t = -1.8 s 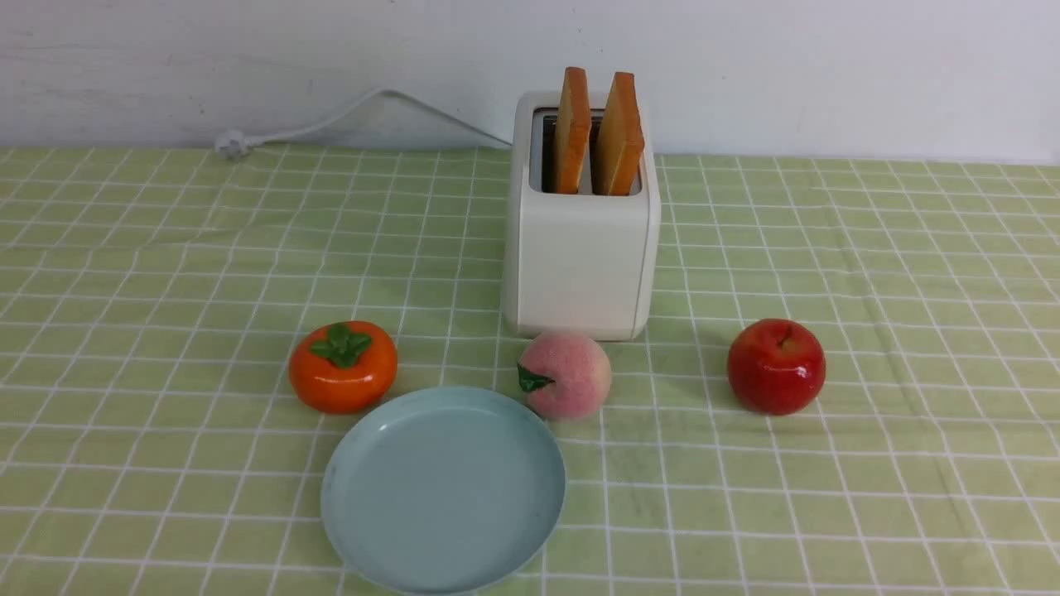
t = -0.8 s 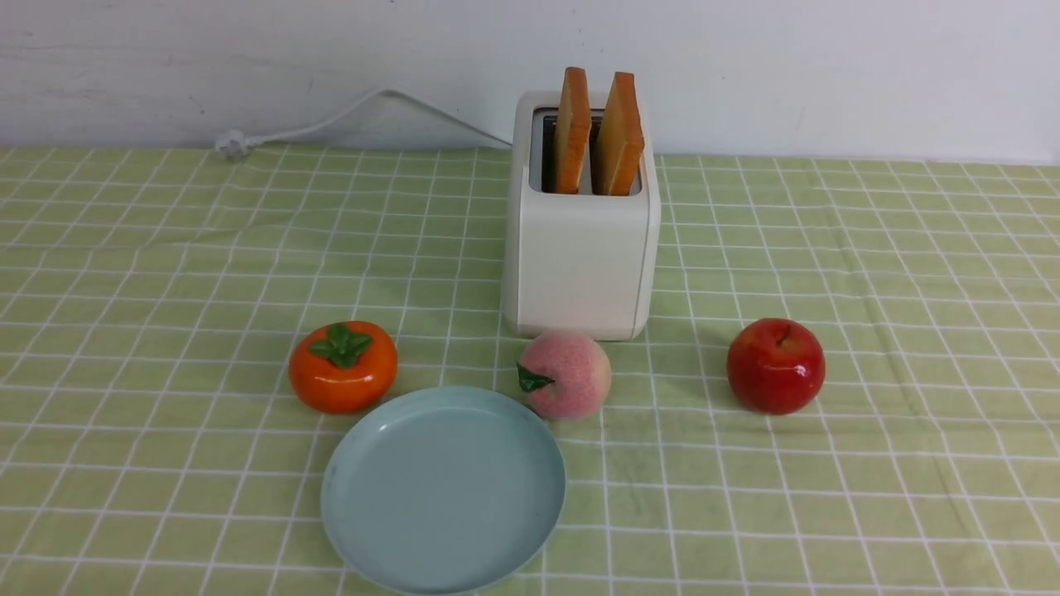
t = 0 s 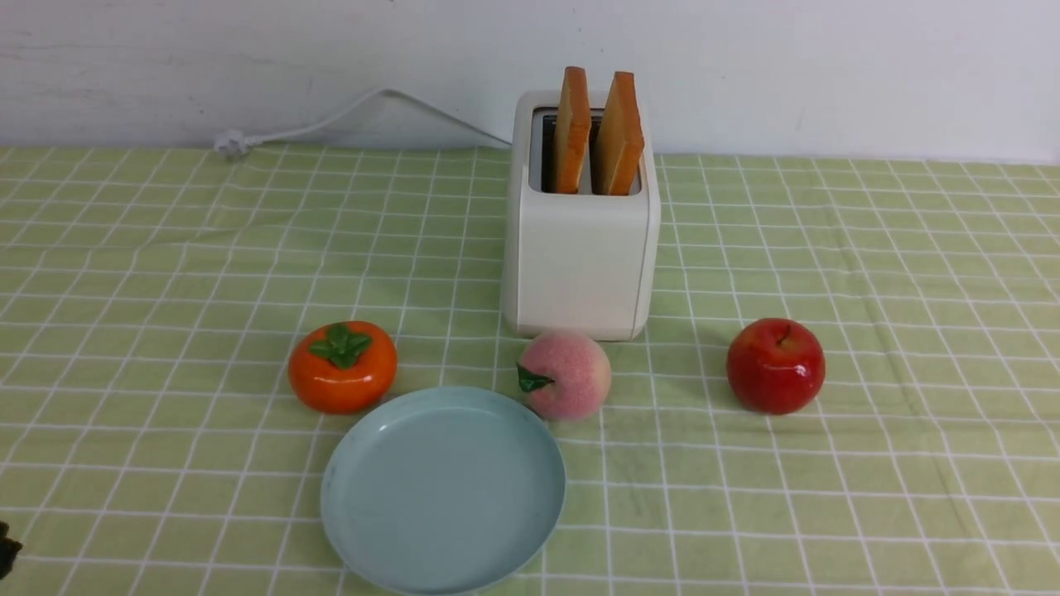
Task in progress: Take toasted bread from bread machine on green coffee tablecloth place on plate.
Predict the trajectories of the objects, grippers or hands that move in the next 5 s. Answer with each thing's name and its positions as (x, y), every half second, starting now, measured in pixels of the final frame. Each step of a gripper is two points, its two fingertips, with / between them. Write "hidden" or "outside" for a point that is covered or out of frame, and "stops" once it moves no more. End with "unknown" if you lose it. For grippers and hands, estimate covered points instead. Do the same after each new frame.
slice of toast: (571, 146) (571, 146) (571, 146) (571, 146) (571, 146) (571, 146) (571, 146) (571, 146) (571, 141) (566, 94) (468, 40)
robot's left gripper: outside outside (290, 226)/(290, 226) (554, 133)/(562, 136) (568, 136)/(628, 150) (569, 108)/(613, 116) (566, 133)/(602, 142) (564, 122)/(598, 130) (574, 120)/(596, 124) (574, 80)/(589, 82) outside

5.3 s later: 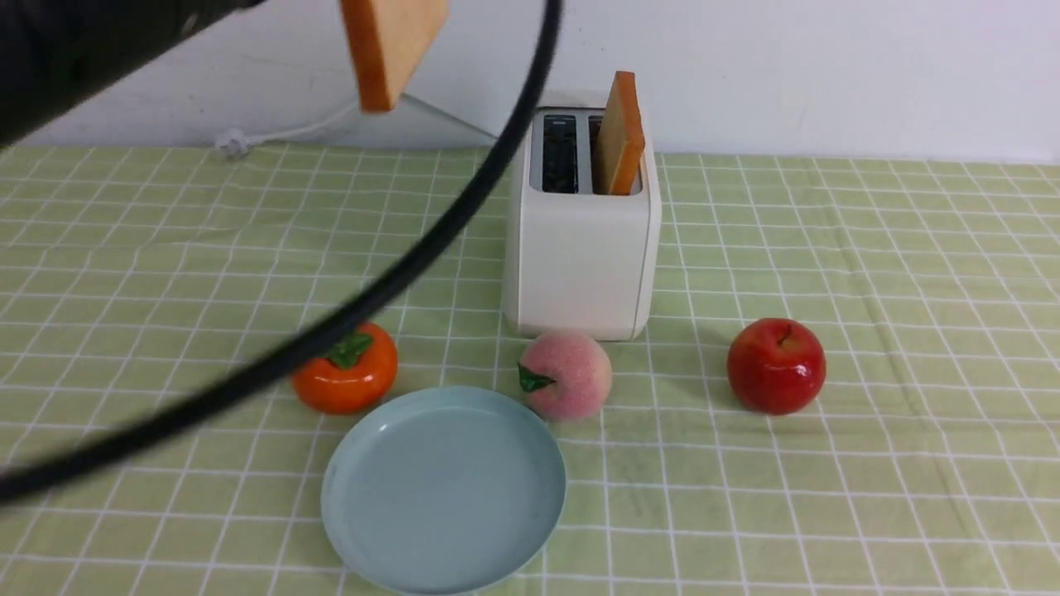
slice of toast: (396, 7) (442, 257) (470, 387) (477, 440) (467, 478) (470, 481) (453, 480) (440, 487) (429, 497) stops
robot's left gripper: outside (382, 193)/(401, 196) (437, 318)/(454, 319) (440, 385)/(457, 388) (442, 412)/(456, 413) (433, 418)/(447, 418) (376, 416)/(438, 417) (256, 268)/(341, 268) (21, 193)/(21, 193) (136, 412)/(136, 412) (132, 410)/(132, 410)
robot's right gripper: outside outside outside outside outside outside outside outside (955, 337)/(958, 337) (681, 192)/(684, 190) (604, 132)/(662, 127)

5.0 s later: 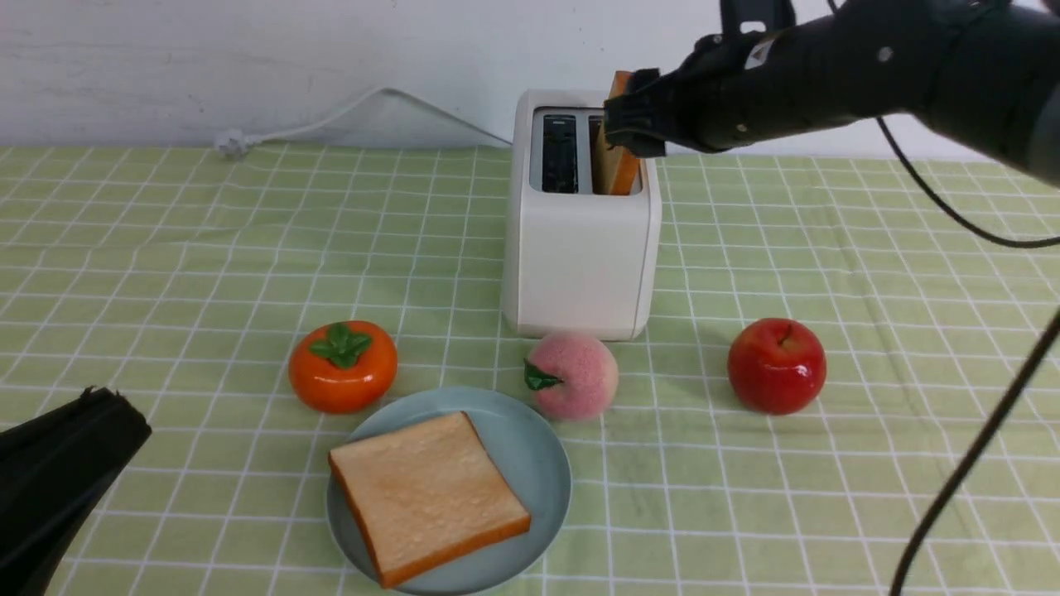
slice of toast: (619, 147) (616, 145) (625, 92) (586, 129) (436, 402) (399, 440) (434, 474) (441, 480) stops
robot's left gripper: (132, 410)/(132, 410) (131, 410)/(131, 410) (129, 408)/(131, 409) (114, 399)/(116, 401) (109, 397)/(112, 398) (103, 394)/(108, 396) (103, 394)/(108, 396) (94, 395)/(99, 397) (122, 408)/(122, 409) (88, 393)/(89, 393) (88, 393)/(88, 393)
robot's right gripper: (604, 132)/(662, 127) (598, 155)/(633, 151) (615, 101)/(628, 100) (685, 81)/(701, 80) (484, 352)/(495, 352) (432, 402)/(444, 404) (471, 403)/(521, 395) (791, 307)/(805, 300) outside outside outside

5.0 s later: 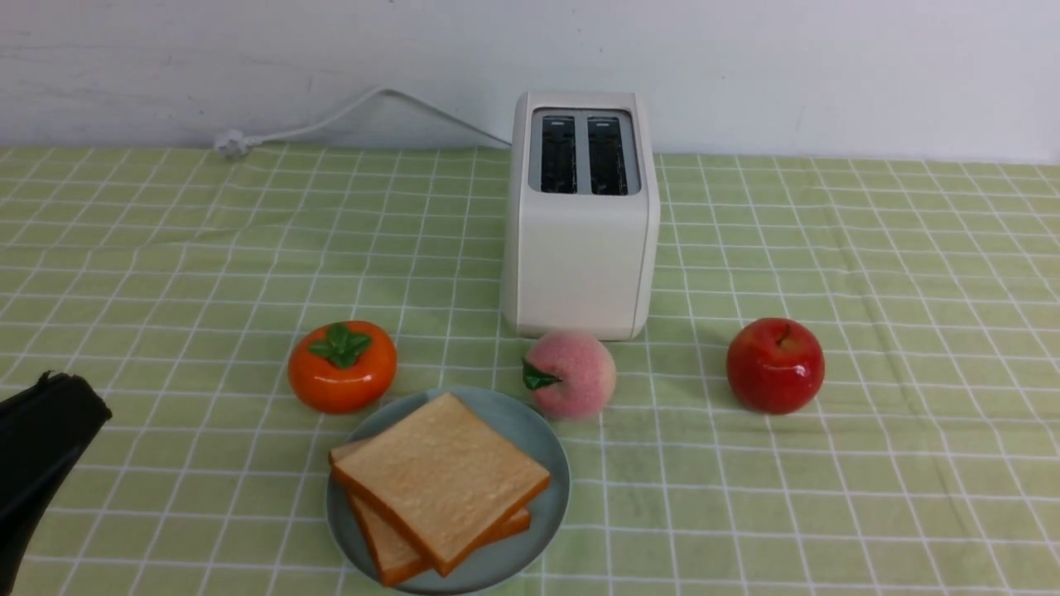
robot's left gripper: (88, 393)/(88, 393) (85, 392)/(86, 392) (82, 391)/(83, 391) (81, 390)/(84, 391) (78, 389)/(84, 391) (48, 381)/(54, 382) (127, 429)/(128, 429) (88, 483)/(89, 484) (9, 527)/(9, 527) outside outside

